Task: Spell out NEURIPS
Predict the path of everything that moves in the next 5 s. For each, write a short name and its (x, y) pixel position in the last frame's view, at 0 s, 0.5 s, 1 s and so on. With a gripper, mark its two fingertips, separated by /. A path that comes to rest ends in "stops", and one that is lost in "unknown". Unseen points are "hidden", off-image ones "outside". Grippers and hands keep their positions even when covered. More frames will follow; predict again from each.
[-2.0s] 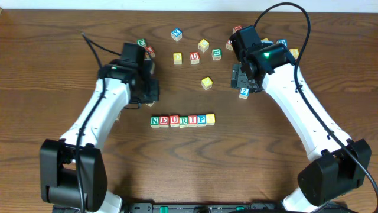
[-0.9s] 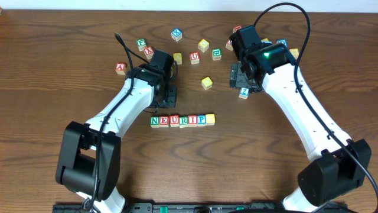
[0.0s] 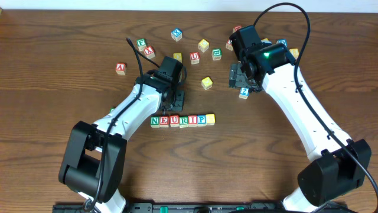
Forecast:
robot's left gripper: (172, 104)/(173, 104) (172, 104)/(173, 104) (171, 109)/(172, 109) (173, 111)/(174, 111) (174, 113)/(175, 113) (174, 115)/(175, 115) (175, 113)/(176, 113) (170, 107)/(171, 107) (165, 109)/(166, 109) (160, 111)/(161, 111) (159, 114)/(160, 114)

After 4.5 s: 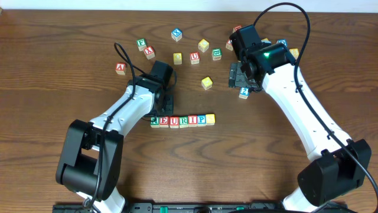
robot's left gripper: (160, 111)/(161, 111) (159, 114)/(160, 114) (158, 115)/(159, 115) (159, 115)/(160, 115) (160, 114)/(161, 114) (154, 105)/(155, 105) (143, 116)/(144, 116) (144, 115)/(145, 115) (146, 118)/(147, 118) stops

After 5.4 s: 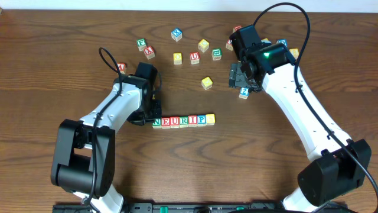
green N block: (157, 123) (158, 123) (167, 121) stops
red E block: (166, 123) (167, 123) (175, 121) stops
red U block: (175, 122) (175, 122) (184, 121) stops
green R block: (184, 122) (184, 122) (193, 121) stops
red I block: (193, 121) (193, 121) (202, 121) stops
blue P block: (201, 121) (202, 121) (211, 121) stops
yellow S block: (210, 120) (211, 120) (220, 121) stops
robot's left gripper: (149, 121)/(150, 121) (150, 120)/(151, 120) (142, 118)/(161, 117) (134, 116)/(151, 115) (120, 93)/(146, 92) (109, 78)/(141, 78) (109, 78)/(141, 78) (109, 78)/(141, 78) (109, 78)/(141, 78) (106, 81)/(139, 81) (111, 93)/(145, 99)
robot's right gripper: (239, 79)/(270, 82) (239, 79)/(270, 82) (239, 79)/(270, 82) (239, 77)/(270, 80) (241, 72)/(273, 75) (259, 45)/(296, 50) (263, 85)/(299, 87) (267, 99)/(302, 102) stops

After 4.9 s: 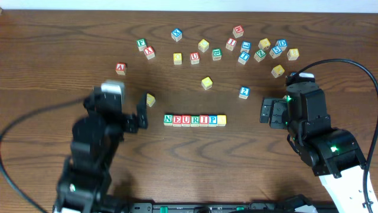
robot's left gripper: (109, 88)/(144, 93) (120, 106)/(152, 118) (118, 115)/(150, 124) (121, 120)/(151, 129) stops
robot's right gripper: (266, 100)/(301, 103) (266, 100)/(301, 103) (266, 100)/(301, 103) (266, 100)/(301, 103) (266, 100)/(301, 103) (266, 100)/(301, 103) (264, 99)/(300, 96) (258, 130)/(289, 119) (261, 133)/(292, 122) (264, 131)/(296, 121) (264, 130)/(296, 121)

